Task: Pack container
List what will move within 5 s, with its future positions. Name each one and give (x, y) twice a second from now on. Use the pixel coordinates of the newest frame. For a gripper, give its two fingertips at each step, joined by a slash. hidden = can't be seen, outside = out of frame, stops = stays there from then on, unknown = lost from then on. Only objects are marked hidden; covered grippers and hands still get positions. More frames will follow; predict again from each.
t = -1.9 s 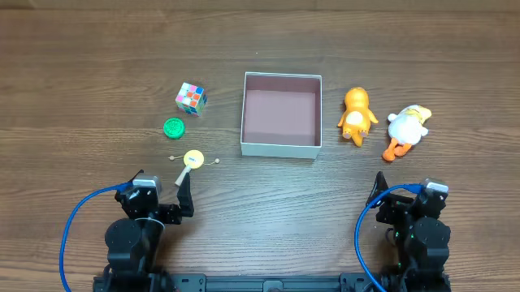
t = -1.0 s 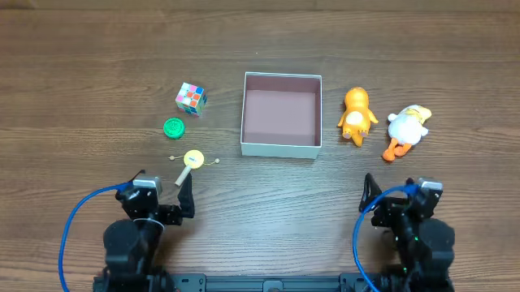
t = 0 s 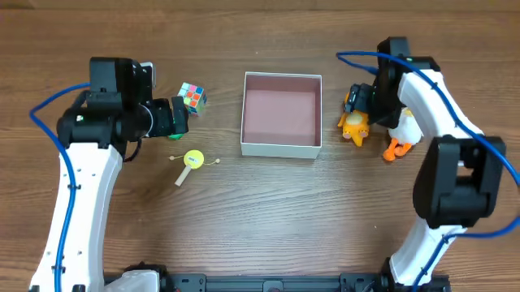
orange animal toy: (357, 116) (362, 93) (296, 109) stops
white plush duck: (407, 131) (407, 131) (407, 131) (407, 131) (407, 131) (405, 132) (346, 93) (297, 82) (276, 107) (264, 122) (264, 122)
left gripper: (151, 99)/(184, 98) (156, 101)/(188, 100) (156, 101)/(188, 100) (156, 101)/(188, 100) (156, 101)/(188, 100) (156, 101)/(188, 100) (156, 101)/(188, 100) (156, 101)/(188, 100) (156, 101)/(188, 100) (157, 94)/(188, 93) (163, 74)/(192, 74)
right gripper: (346, 102)/(370, 109) (354, 85)/(376, 91) (283, 109)/(307, 114) (305, 87)/(333, 95) (366, 90)/(393, 104) (395, 112)/(418, 126) (337, 92)/(361, 103) (301, 74)/(330, 83) (302, 77)/(335, 86) (351, 83)/(386, 94) (398, 97)/(431, 114)

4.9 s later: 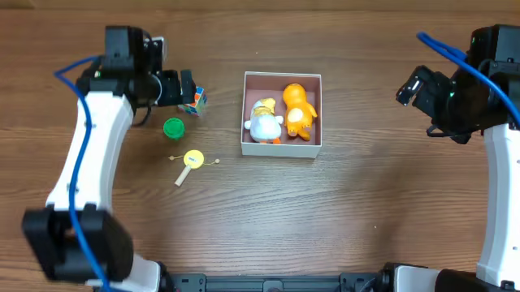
multicolored puzzle cube: (191, 99) (191, 99) (189, 98) (186, 98) (185, 96) (185, 96) (186, 96) (185, 81) (259, 76) (277, 89) (276, 90)
left gripper: (159, 73)/(190, 71) (175, 78)/(201, 84) (175, 81)/(200, 89) (174, 85)/(199, 93) (173, 86)/(199, 94) (173, 86)/(199, 94) (174, 88)/(199, 96) (172, 73)/(198, 81) (246, 71)/(272, 79) (265, 83)/(292, 88) (234, 55)/(266, 57)

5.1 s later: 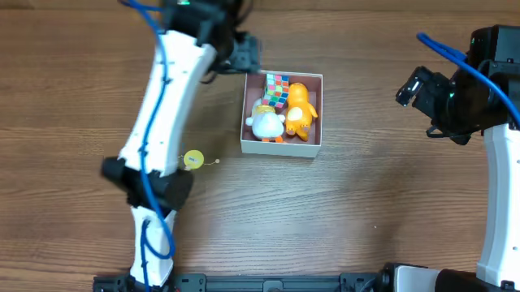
green round toy: hidden (174, 128) (174, 128) (174, 128) (174, 128) (175, 119) hidden (279, 111) stops
left gripper: (226, 47)/(259, 49) (196, 97)/(226, 101) (164, 116)/(190, 116) (163, 118)/(188, 118) (163, 123)/(186, 123) (164, 115)/(185, 115) (216, 87)/(237, 91) (262, 93)/(283, 99) (258, 93)/(281, 100) (207, 110)/(232, 115) (175, 138)/(200, 142)

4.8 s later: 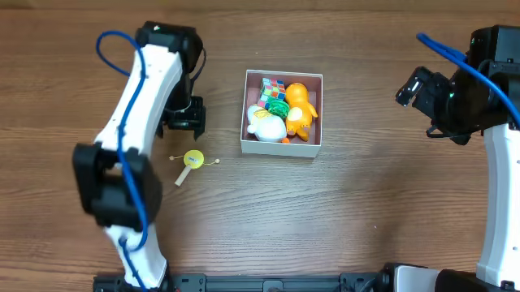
yellow rattle drum: (191, 164) (191, 164) (197, 142) (204, 114) (216, 100) (234, 107) (252, 114) stops
left gripper: (172, 126)/(199, 129) (179, 157)/(200, 162) (186, 140)/(206, 146) (193, 112)/(212, 118) (189, 88)/(213, 93) (168, 72)/(207, 73) (146, 55)/(201, 54) (24, 115)/(122, 114) stops
right gripper: (398, 97)/(431, 114) (398, 97)/(431, 114) (398, 97)/(431, 114) (398, 97)/(431, 114) (398, 97)/(431, 114) (398, 97)/(431, 114) (398, 97)/(431, 114) (399, 100)/(431, 116) (391, 170)/(439, 180) (384, 166)/(430, 180) (390, 171)/(430, 185)

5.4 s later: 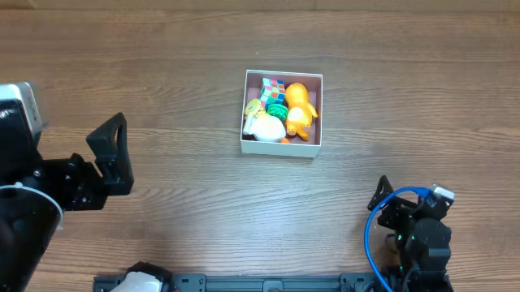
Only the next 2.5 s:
left gripper: (26, 114)/(123, 113) (24, 113)/(119, 112) (32, 114)/(102, 106) (97, 165)/(146, 151) (112, 177)/(157, 161) (115, 178)/(158, 162)

